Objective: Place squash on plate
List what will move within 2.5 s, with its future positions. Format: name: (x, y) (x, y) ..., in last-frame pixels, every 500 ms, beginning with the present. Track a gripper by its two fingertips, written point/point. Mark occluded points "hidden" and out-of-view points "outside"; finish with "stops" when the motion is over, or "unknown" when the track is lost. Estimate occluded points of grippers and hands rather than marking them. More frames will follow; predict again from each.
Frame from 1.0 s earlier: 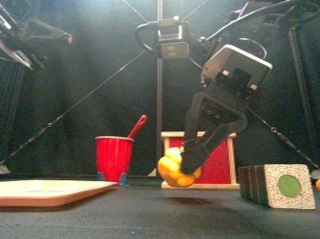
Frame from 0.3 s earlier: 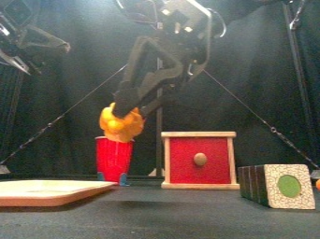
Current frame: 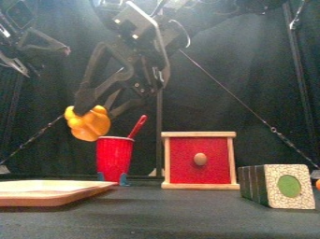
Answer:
yellow squash: (88, 123) (63, 148) (58, 158) (62, 171) (64, 173) (65, 173)
right gripper: (78, 115)/(102, 122) (50, 142)/(79, 147) (44, 154)/(75, 158) (48, 165)/(82, 166) (52, 151)/(83, 155) (79, 111)/(102, 122)

